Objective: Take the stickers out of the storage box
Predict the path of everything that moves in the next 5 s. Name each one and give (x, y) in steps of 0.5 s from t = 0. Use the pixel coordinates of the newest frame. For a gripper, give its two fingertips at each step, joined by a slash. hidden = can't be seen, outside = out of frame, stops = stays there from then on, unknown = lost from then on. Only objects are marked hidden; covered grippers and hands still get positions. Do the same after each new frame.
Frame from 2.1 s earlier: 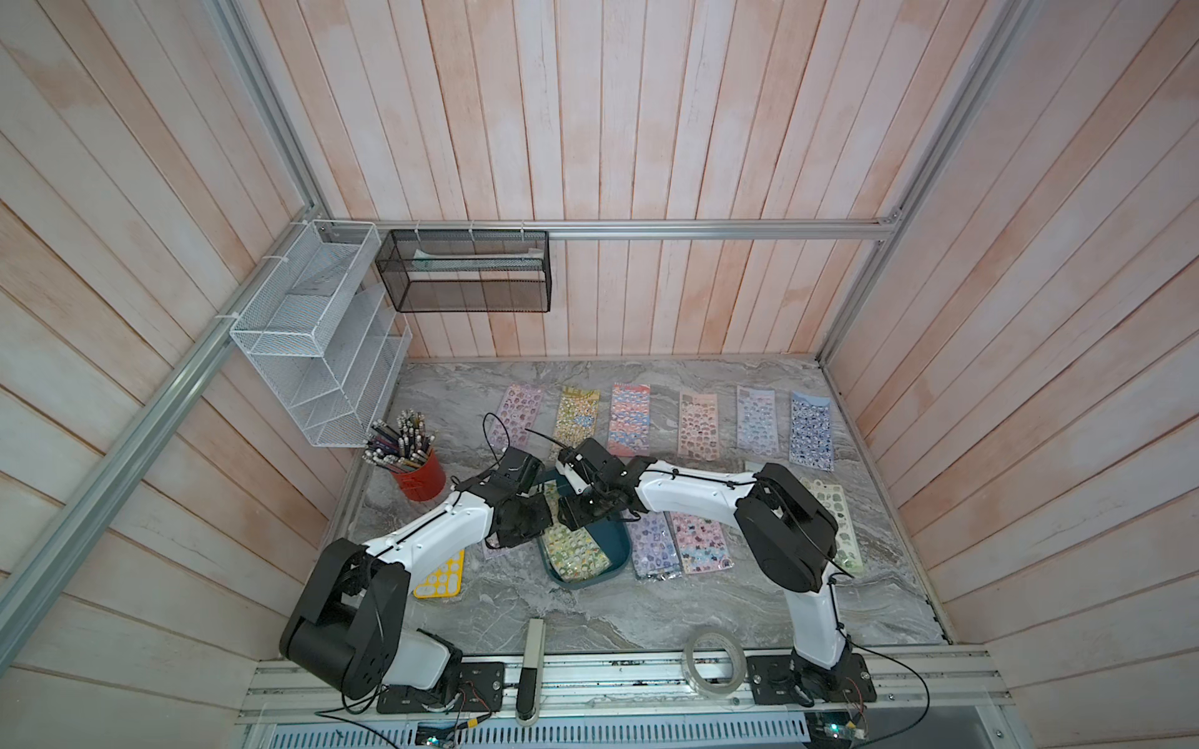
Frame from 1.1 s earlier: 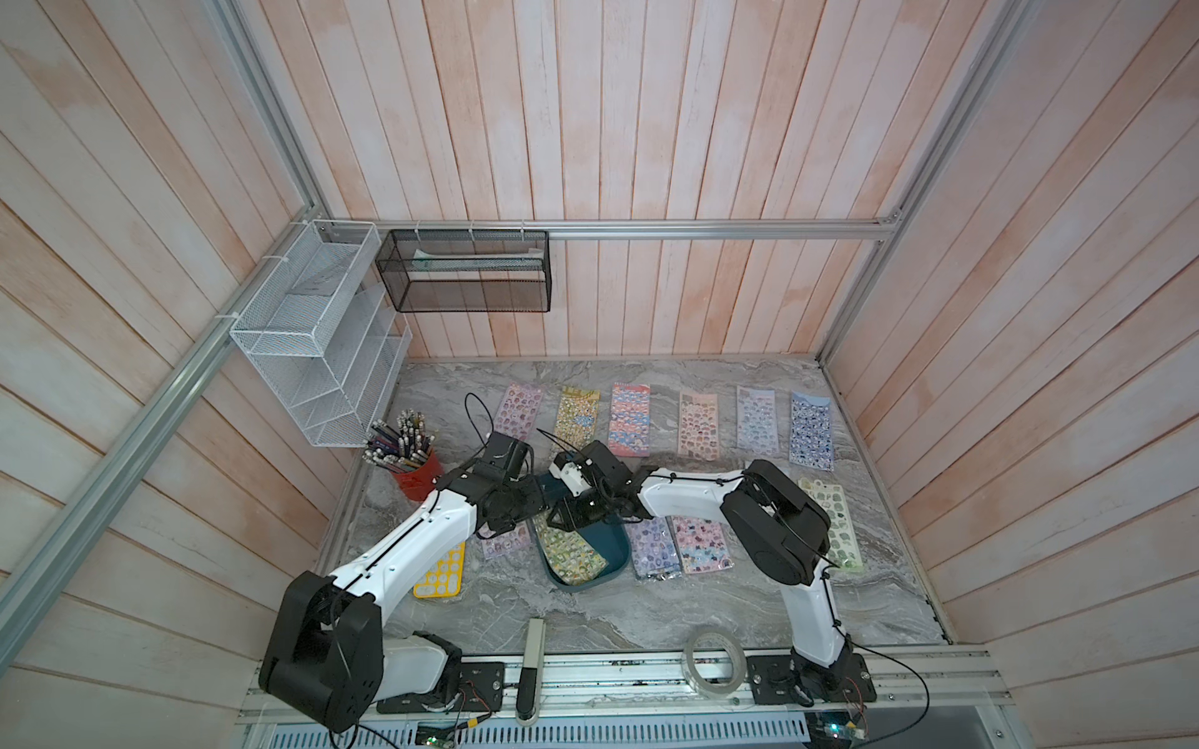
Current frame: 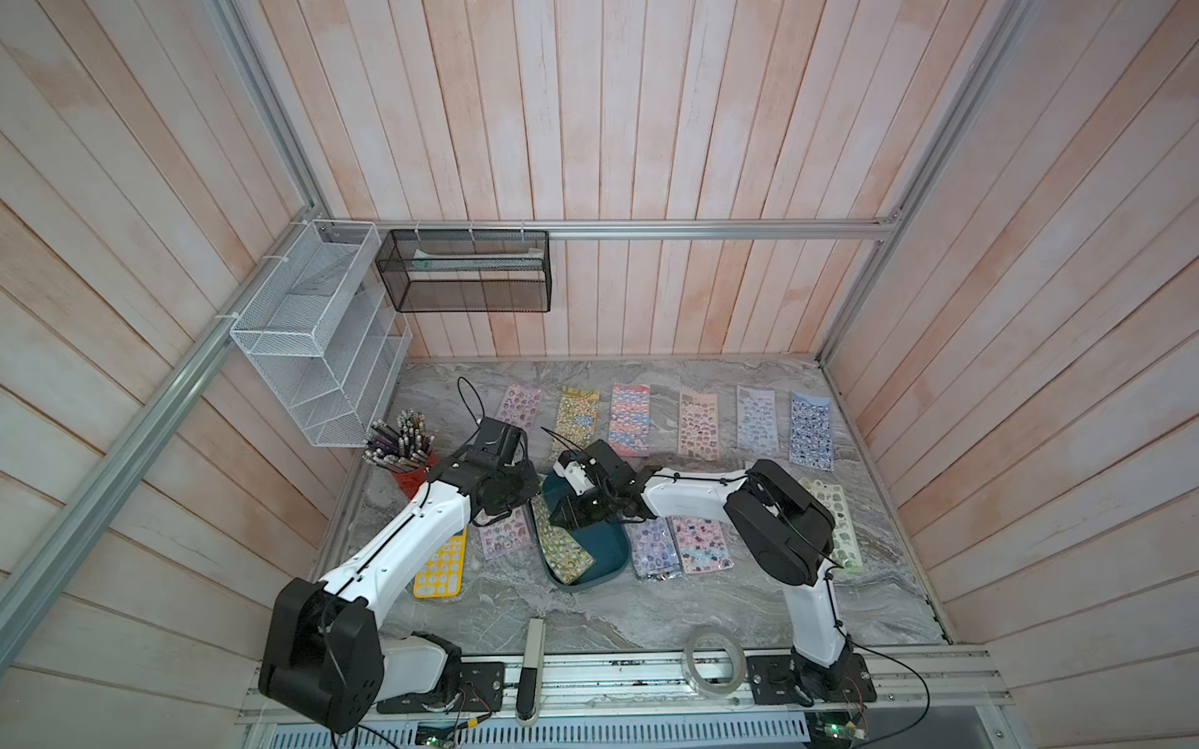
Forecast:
green-yellow sticker sheet: (558, 532) (562, 504) (581, 468) (591, 462) (608, 448) (636, 434) (651, 434) (657, 436) (659, 434) (644, 423) (630, 413)
robot's left gripper: (529, 490)/(529, 489) (533, 457)/(533, 457) (563, 430)/(563, 430) (576, 421)/(576, 421) (545, 424)/(569, 420) (520, 513)/(549, 505) (532, 519)/(550, 514) (528, 514)/(534, 513) (516, 489)/(539, 483) (524, 432)/(557, 425) (551, 425)/(581, 421)
robot's right gripper: (551, 521)/(563, 517) (561, 499)/(575, 494) (578, 458)/(597, 447) (596, 459)/(606, 448) (608, 458)/(608, 458) (647, 432)/(648, 432) (655, 435)/(656, 435) (660, 440)/(661, 440) (670, 438)/(670, 438) (662, 416)/(663, 416) (634, 415)/(634, 415)

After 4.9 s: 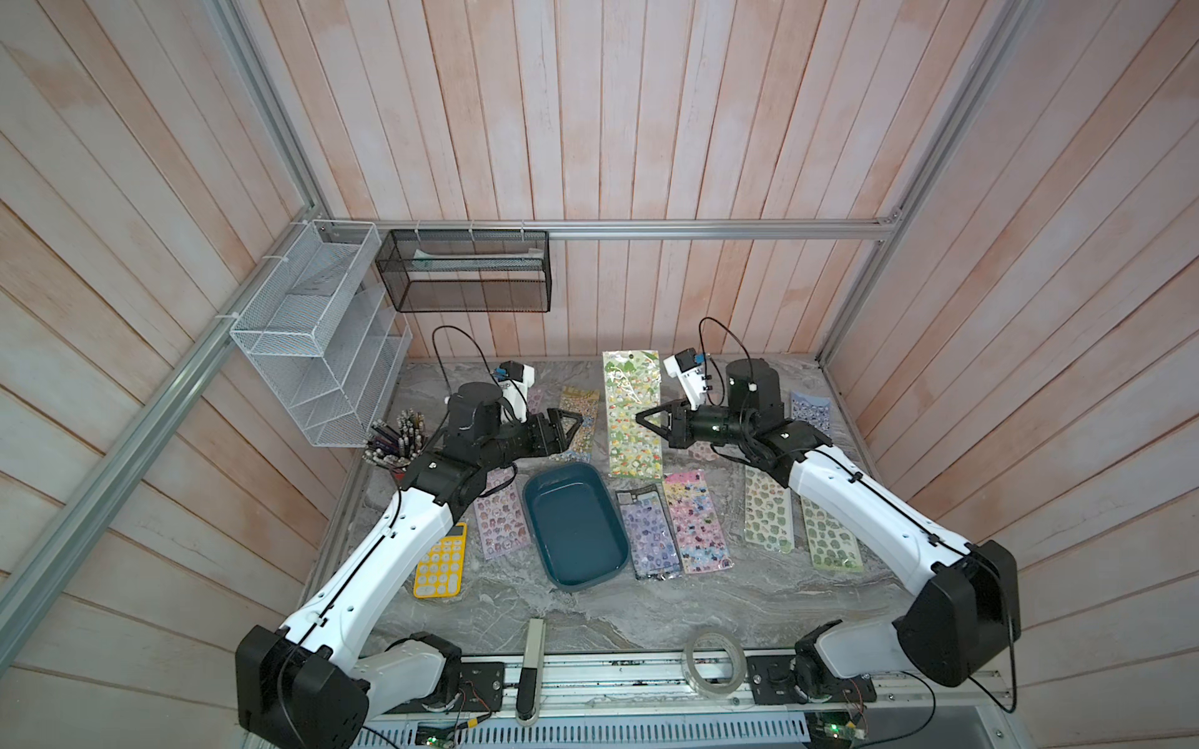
green-yellow sticker sheet: (633, 414) (618, 410) (605, 410) (594, 404) (531, 401) hidden hidden hidden (461, 414) stops
robot's left gripper: (550, 422)/(581, 419) (567, 424)/(590, 422) (590, 416)/(596, 416) (581, 407)/(582, 407) (524, 379)/(525, 379) (478, 368)/(479, 369) (465, 380)/(466, 380) (462, 389)/(463, 389) (456, 394)/(456, 394) (456, 405)/(459, 405) (442, 405)/(456, 405)
robot's right gripper: (637, 417)/(638, 417) (623, 413)/(623, 413) (611, 413)/(611, 413) (608, 413)/(620, 409) (638, 404)/(657, 395) (637, 424)/(655, 417) (628, 435)/(645, 432) (625, 438)/(641, 435) stops

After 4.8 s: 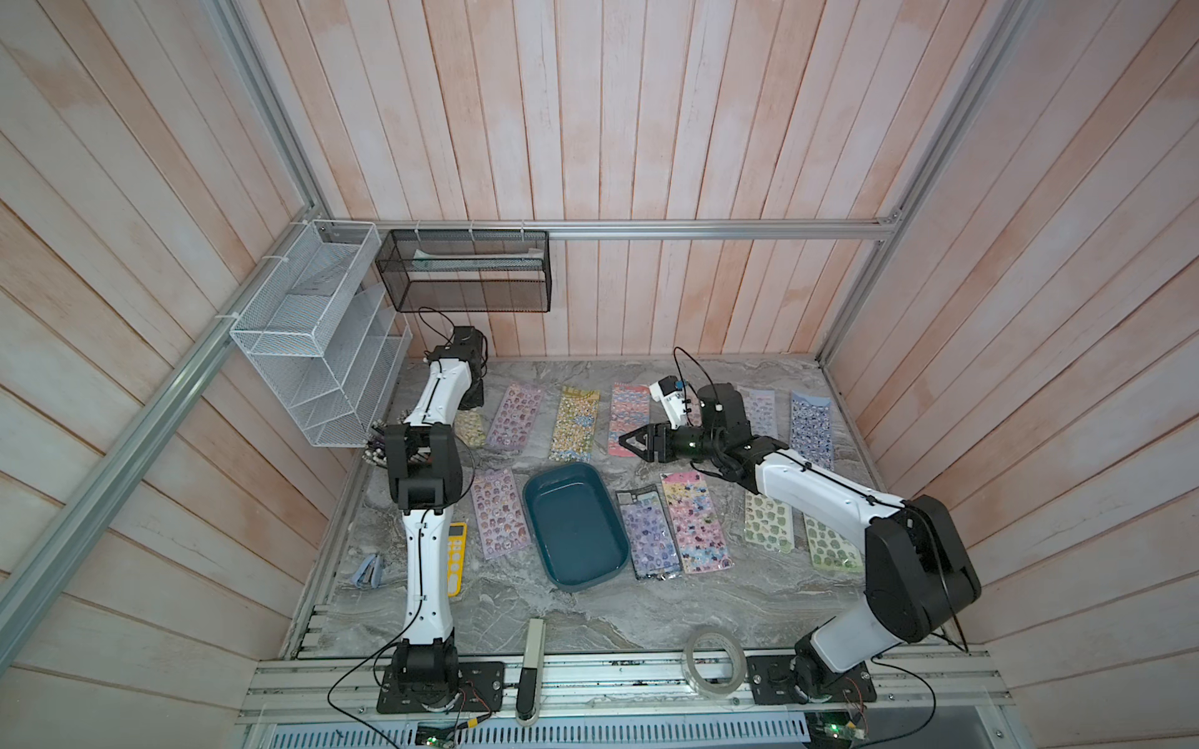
robot's left gripper: (451, 406)/(456, 406) (445, 403)/(460, 404) (493, 412)/(499, 412) (486, 430)/(486, 430) (478, 432)/(479, 432) (485, 395)/(486, 395) (489, 402)/(489, 402) (473, 404)/(473, 404) (485, 404)/(486, 403) (473, 401)/(474, 401) (471, 408)/(471, 408)

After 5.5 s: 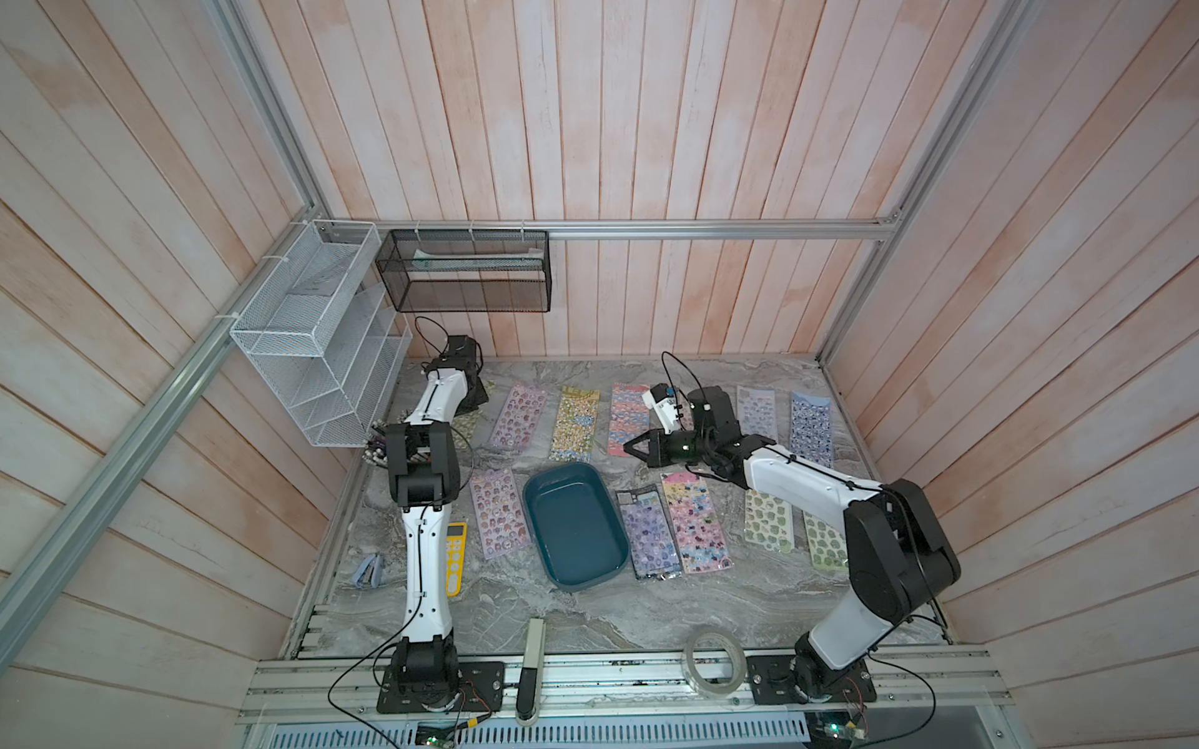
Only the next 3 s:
robot's left gripper: (465, 407)/(465, 407) (464, 377)/(477, 372) (438, 383)/(478, 365) (401, 433)/(453, 414) (418, 491)/(468, 479) (436, 472)/(483, 469) (446, 454)/(491, 453)
robot's right gripper: (625, 447)/(625, 447) (632, 437)/(633, 437) (702, 408)/(724, 403) (761, 417)/(820, 421) (748, 455)/(799, 454) (765, 462)/(812, 466) (754, 447)/(798, 447)

